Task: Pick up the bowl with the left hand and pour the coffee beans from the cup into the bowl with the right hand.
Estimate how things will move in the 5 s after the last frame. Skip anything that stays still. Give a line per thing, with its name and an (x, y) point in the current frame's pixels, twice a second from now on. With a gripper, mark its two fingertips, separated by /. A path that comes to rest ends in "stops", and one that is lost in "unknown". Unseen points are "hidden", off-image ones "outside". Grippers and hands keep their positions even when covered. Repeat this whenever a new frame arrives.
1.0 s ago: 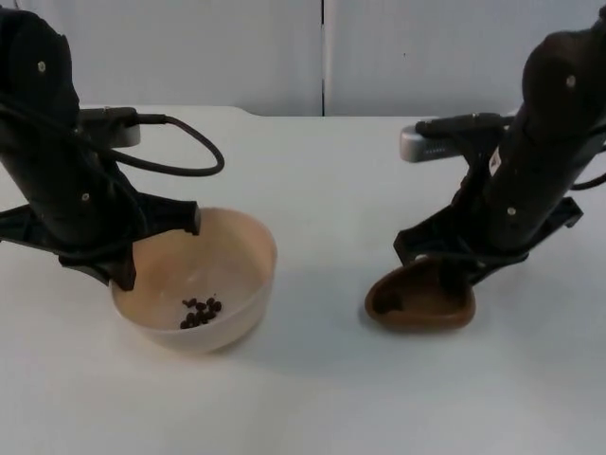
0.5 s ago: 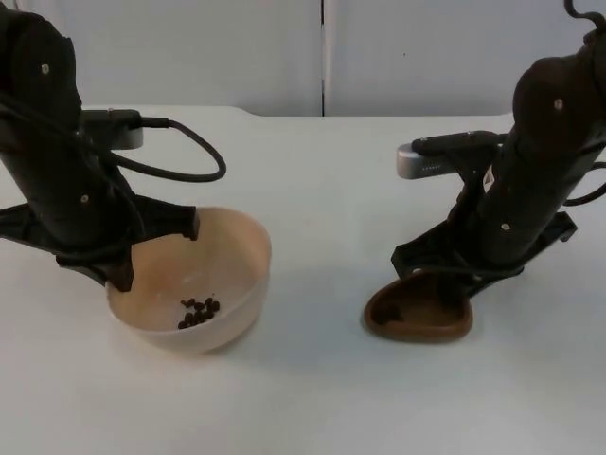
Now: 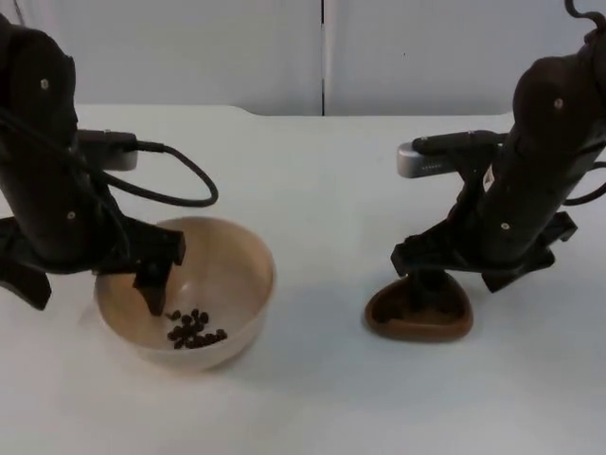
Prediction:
robot's left gripper: (57, 302)/(146, 305) (41, 207)/(141, 207) outside/(96, 42) outside outside outside outside outside outside outside outside
robot's right gripper: (420, 303)/(476, 291) (429, 172)/(493, 160) (498, 6)/outside outside outside outside outside outside outside stops

